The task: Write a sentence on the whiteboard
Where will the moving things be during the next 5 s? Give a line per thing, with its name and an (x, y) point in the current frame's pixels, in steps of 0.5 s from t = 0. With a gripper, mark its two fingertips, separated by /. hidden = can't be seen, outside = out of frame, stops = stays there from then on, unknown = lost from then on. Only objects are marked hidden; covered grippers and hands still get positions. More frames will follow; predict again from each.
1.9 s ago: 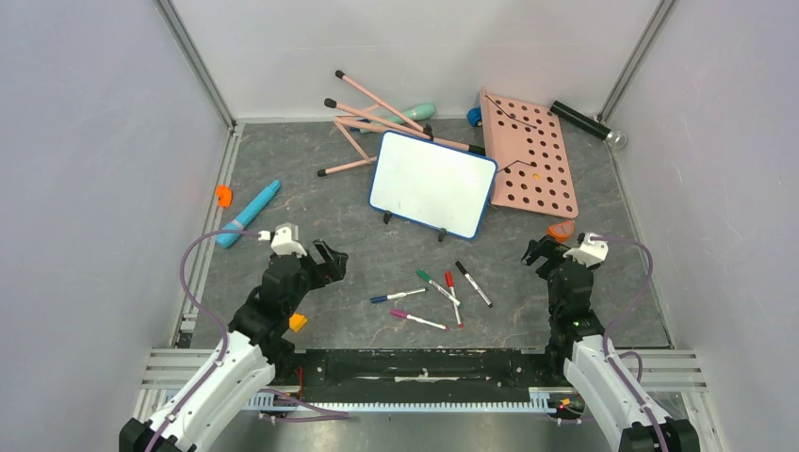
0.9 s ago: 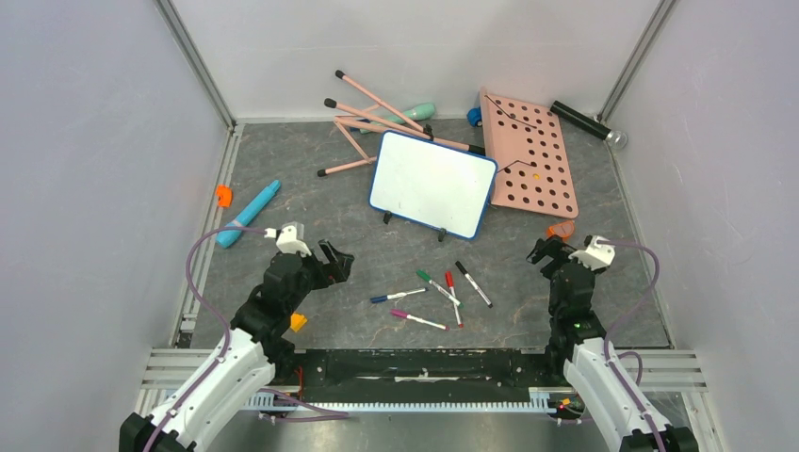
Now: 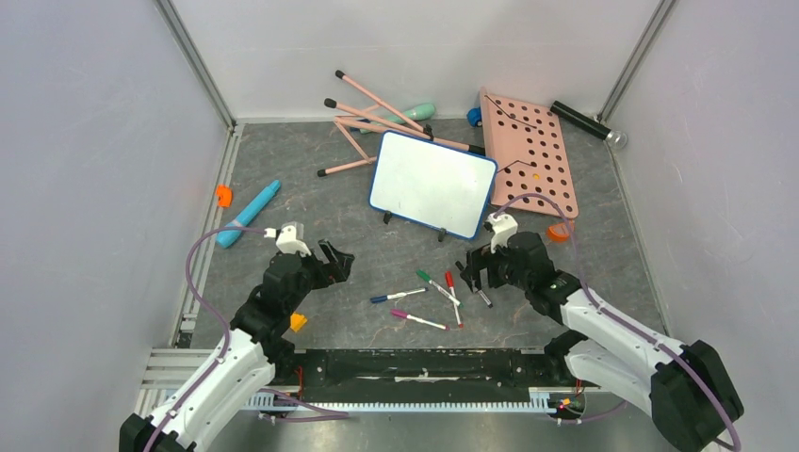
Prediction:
red marker: (454, 300) (454, 300) (454, 300) (453, 300) (446, 301) (441, 302) (441, 302) (442, 301) (444, 300) (434, 291) (417, 284)
red marker cap: (449, 278) (449, 278) hidden hidden hidden hidden hidden (433, 280) (431, 282) (420, 273) (401, 266)
green marker: (438, 287) (438, 287) (438, 287) (438, 287) (435, 289) (427, 290) (429, 289) (429, 288) (417, 295) stops
blue marker: (398, 295) (398, 295) (398, 295) (398, 295) (398, 295) (397, 295) (397, 295) (397, 295) (386, 300) stops
robot's left gripper: (323, 262)/(351, 256) (323, 261)/(350, 255) (323, 261)/(350, 255) (323, 261)/(350, 255) (323, 261)/(350, 255) (323, 261)/(350, 256) (323, 262)/(351, 256) (323, 262)/(351, 256) (323, 263)/(351, 257) (363, 259)/(381, 251) (388, 258)/(396, 252)
robot's right gripper: (461, 274)/(488, 261) (449, 302)/(472, 284) (446, 303)/(456, 294) (446, 297)/(452, 292) (436, 302)/(445, 295) (422, 299)/(431, 291) (432, 297)/(441, 290) (441, 309)/(450, 303) (447, 304)/(448, 303) (444, 293)/(444, 293) (419, 288)/(419, 288)

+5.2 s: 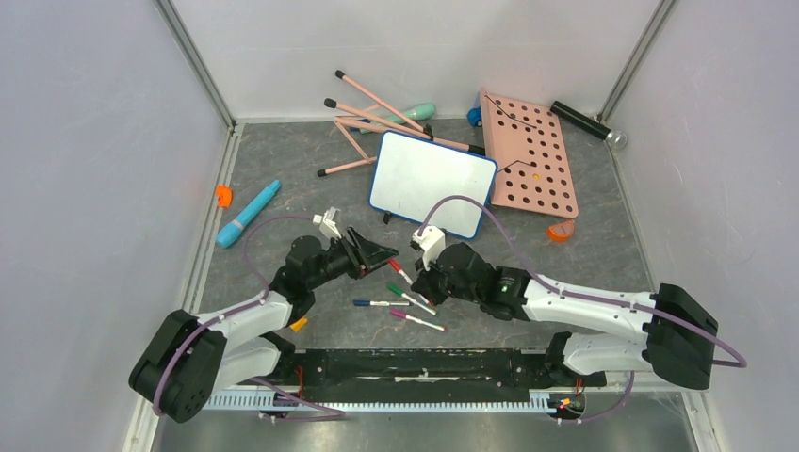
red marker: (411, 282) (413, 285) (414, 268) (415, 265) (426, 273) (456, 271) (468, 272) (499, 253) (529, 203) (522, 151) (494, 139)
red marker cap: (395, 265) (396, 267) (395, 251) (395, 250) (354, 229) (339, 270) (327, 274) (325, 264) stops
robot's left gripper: (390, 258)/(397, 252) (398, 260)/(398, 260) (400, 244)/(400, 244) (399, 242)/(399, 242) (358, 223)/(358, 222) (341, 265)/(341, 264) (317, 284)/(329, 266) (320, 253)/(338, 236) (337, 203)/(353, 192) (359, 165)/(372, 159) (373, 162)/(382, 159)
robot's right gripper: (413, 285)/(413, 285) (404, 289)/(413, 279) (414, 279)/(427, 272) (409, 268)/(411, 267) (427, 279)/(428, 279) (457, 276)/(458, 276) (466, 275)/(467, 275) (496, 255)/(497, 255) (532, 197)/(534, 197) (522, 145)/(524, 145) (490, 137)/(491, 138)

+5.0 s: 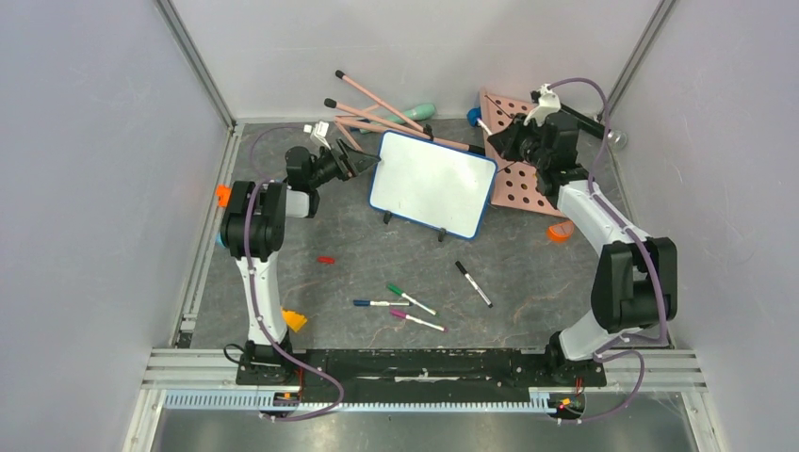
blue-framed whiteboard: (433, 185) (433, 185) (433, 187) (430, 198) (425, 209) (423, 218) stops
red marker: (496, 139) (483, 146) (482, 152) (484, 144) (492, 157) (497, 163) (502, 173) (508, 182) (502, 197) stops
robot's left gripper: (371, 162)/(380, 158) (387, 170)/(391, 168) (389, 178)/(389, 178) (384, 196)/(384, 196) (377, 211)/(377, 211) (375, 215)/(377, 215) (354, 206)/(369, 208) (330, 221)/(351, 221) (318, 228)/(345, 237) (340, 233)/(361, 246) (340, 212)/(359, 225)
robot's right gripper: (492, 137)/(493, 137) (480, 145)/(481, 145) (478, 151)/(479, 151) (483, 145)/(484, 145) (491, 159)/(492, 159) (497, 163)/(498, 163) (503, 170)/(504, 170) (508, 180)/(509, 179) (502, 201)/(504, 201) (500, 202)/(501, 201) (506, 199)/(507, 199)

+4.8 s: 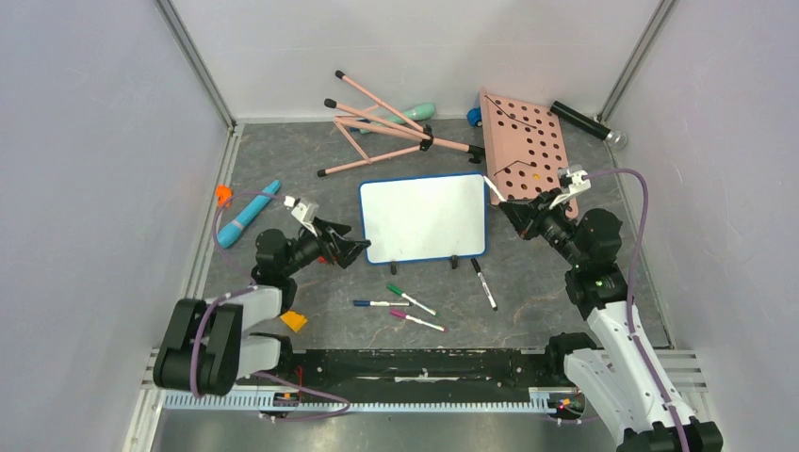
red marker: (501, 197) (502, 197) (503, 197) (502, 197) (501, 197) (499, 201) (497, 203) (494, 204) (487, 205) (466, 209) (423, 217)
robot's left gripper: (351, 227)/(368, 240) (337, 209)/(357, 221) (337, 186)/(350, 194) (341, 187)/(351, 194) (350, 192)/(358, 202) (363, 197)/(367, 209) (374, 203)/(377, 216) (379, 211)/(379, 213) stops
robot's right gripper: (502, 201)/(503, 201) (505, 201)/(507, 201) (502, 201)/(503, 201) (503, 201)/(504, 201) (502, 202)/(503, 201) (499, 206)/(500, 205) (498, 207)/(499, 206) (497, 207)/(499, 207) (497, 208)/(498, 207) (469, 211)/(471, 211) (417, 224)/(419, 223)

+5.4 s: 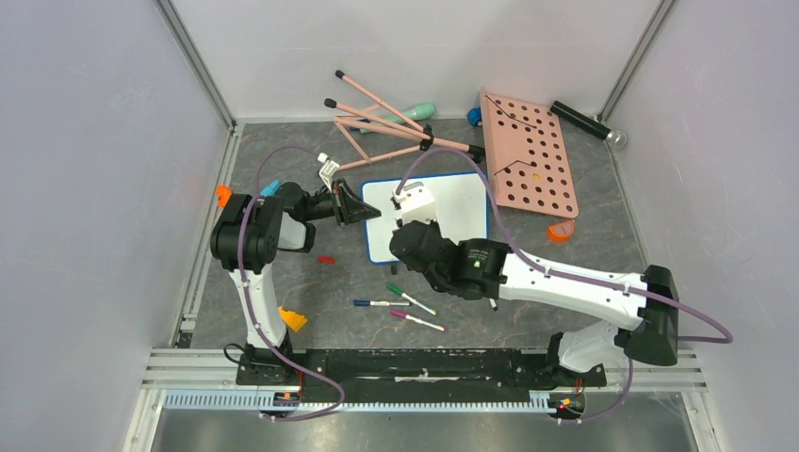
red marker: (401, 222) (414, 225) (397, 225) (394, 218) (392, 209) stops
robot's right gripper: (410, 238)/(412, 237) (430, 239)/(432, 238) (405, 233)/(406, 232) (402, 220)/(403, 219) (394, 209)/(396, 208) (385, 202)/(386, 201) (392, 196)/(393, 195) (391, 200)/(392, 200) stops

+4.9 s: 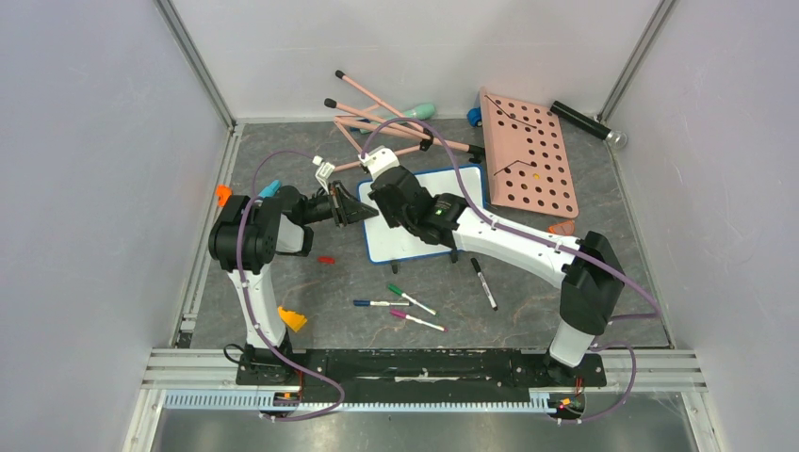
red marker: (386, 207) (388, 210) (389, 213) (392, 211) (392, 209) (393, 209) (396, 211) (397, 214) (401, 212) (408, 209) (408, 209)
robot's right gripper: (389, 203)/(391, 202) (392, 209)/(393, 208) (396, 210)/(397, 209) (397, 207)/(399, 206) (397, 204)/(399, 203) (398, 203)/(400, 202) (402, 206)/(403, 205) (403, 211)/(404, 211) (404, 208)/(405, 207) (411, 203)/(413, 202) (412, 203)/(414, 202)

